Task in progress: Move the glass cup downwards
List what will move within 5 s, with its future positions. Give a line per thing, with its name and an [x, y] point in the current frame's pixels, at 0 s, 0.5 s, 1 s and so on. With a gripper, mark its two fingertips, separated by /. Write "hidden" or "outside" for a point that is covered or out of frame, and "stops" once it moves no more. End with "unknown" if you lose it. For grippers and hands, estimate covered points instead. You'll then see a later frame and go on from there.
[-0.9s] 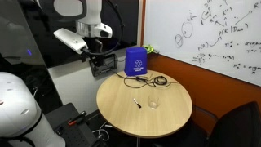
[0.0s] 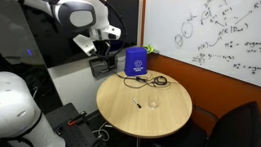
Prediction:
clear glass cup: [153, 102] [153, 102] [153, 102] [153, 102] [153, 102] [153, 102] [152, 102] [150, 103] [144, 108] [137, 113] [138, 114]
gripper: [111, 69]/[102, 62] [133, 77]/[129, 69] [146, 93]/[146, 84] [146, 98]/[150, 91] [147, 103]/[153, 97] [150, 104]/[153, 100] [150, 103]/[151, 102] [148, 103]/[149, 102] [140, 109]/[140, 109] [135, 114]/[135, 114] [135, 115]/[135, 114]

